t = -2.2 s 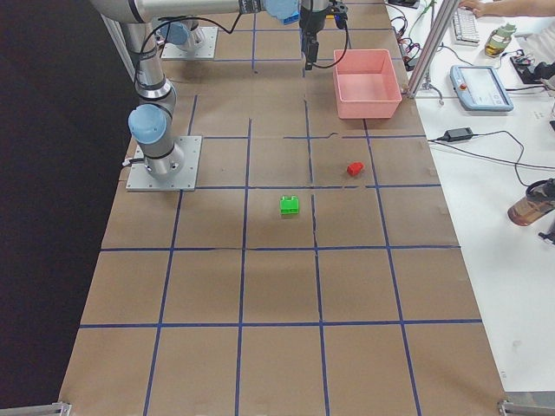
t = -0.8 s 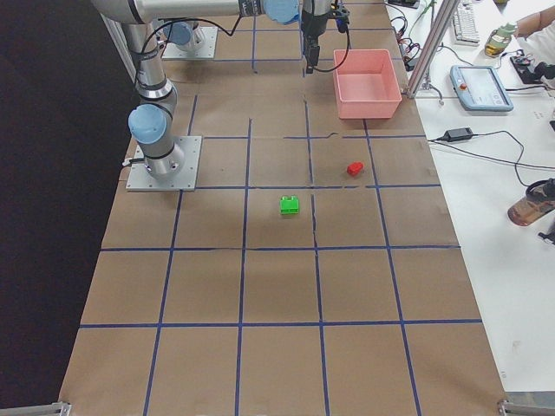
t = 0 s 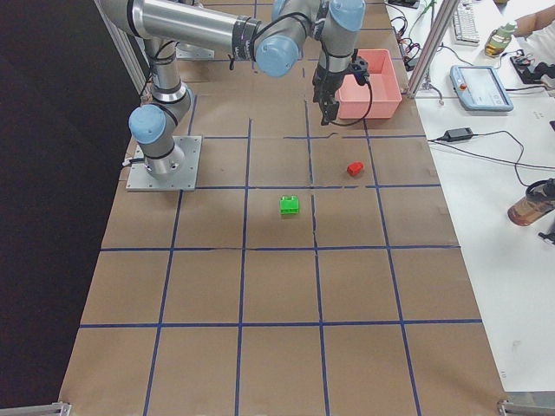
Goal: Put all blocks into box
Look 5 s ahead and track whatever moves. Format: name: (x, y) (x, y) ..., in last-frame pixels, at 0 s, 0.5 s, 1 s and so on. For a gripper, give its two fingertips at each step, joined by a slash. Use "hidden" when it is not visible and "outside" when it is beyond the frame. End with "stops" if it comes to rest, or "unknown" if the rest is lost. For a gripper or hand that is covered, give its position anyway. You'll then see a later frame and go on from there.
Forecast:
green block: (290, 205) (290, 205) (290, 205) (290, 205) (290, 205) (290, 205) (290, 206) (291, 206) (313, 182) (334, 157) (344, 135)
blue block: hidden (289, 16) (289, 16) (289, 16) (289, 16) (290, 17) (294, 16) (301, 14) (328, 24) (356, 34) (356, 60)
robot's left gripper: outside outside/(299, 4) (288, 6)/(294, 15) (288, 9)/(294, 18) (289, 13)/(294, 22) (289, 18)/(293, 23) (292, 20)/(293, 21) (301, 19)/(302, 20) (331, 20)/(331, 21) (359, 40)/(359, 41) (363, 53)/(362, 56)
robot's right gripper: (317, 104)/(324, 125) (314, 143)/(325, 166) (303, 173)/(310, 196) (293, 193)/(294, 215) (289, 196)/(289, 218) (289, 195)/(289, 217) (290, 196)/(290, 214) (294, 199)/(294, 213) (316, 188)/(318, 203) (340, 151)/(343, 167) (347, 127)/(350, 141)

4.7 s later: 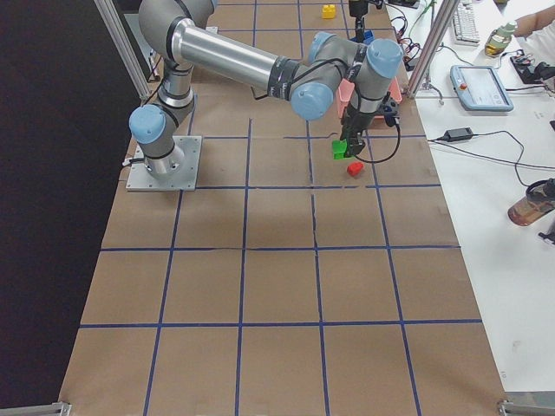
green block: (341, 149) (346, 128) (351, 105) (356, 81) (361, 69) (363, 81) (371, 88) (379, 96) hidden hidden hidden
blue block: (365, 37) (352, 71) (348, 85) (348, 89) (349, 91) (349, 91) (349, 91) (349, 91) hidden hidden hidden
yellow block: (329, 11) hidden hidden hidden hidden (329, 11) hidden hidden hidden (349, 20) (353, 49)
robot's left gripper: (362, 47)/(362, 48) (363, 51)/(362, 55) (361, 22)/(362, 33) outside/(343, 5) outside/(331, 2) (327, 0)/(328, 9) (327, 6)/(328, 15) (328, 9)/(328, 16) (332, 11)/(332, 14) (347, 20)/(349, 23) (362, 41)/(363, 44)
robot's right gripper: (343, 141)/(347, 156) (349, 119)/(352, 133) (352, 95)/(355, 109) (359, 65)/(361, 77) (363, 63)/(364, 73) (366, 75)/(367, 85) (366, 69)/(369, 84) (363, 60)/(365, 76) (369, 84)/(375, 102) (369, 117)/(381, 136) (369, 143)/(384, 160)

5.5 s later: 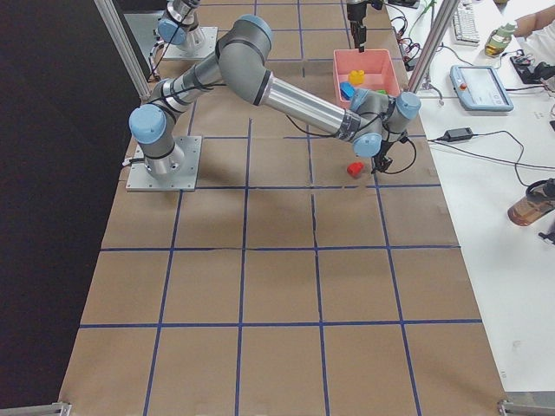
red block: (355, 169) (359, 165) (364, 161) (366, 146) (362, 110) (359, 74) hidden hidden hidden hidden hidden
robot's left gripper: (359, 49)/(362, 52) (341, 23)/(345, 31) outside/(314, 6) outside outside stops
robot's right gripper: (359, 156)/(373, 172) (355, 159)/(367, 174) (360, 165)/(364, 170) (377, 145)/(381, 150) (380, 101)/(383, 107) (366, 74)/(367, 79) (360, 83)/(360, 89) (361, 72)/(363, 88) (354, 68)/(357, 85) (324, 63)/(326, 80) (307, 58)/(307, 75)

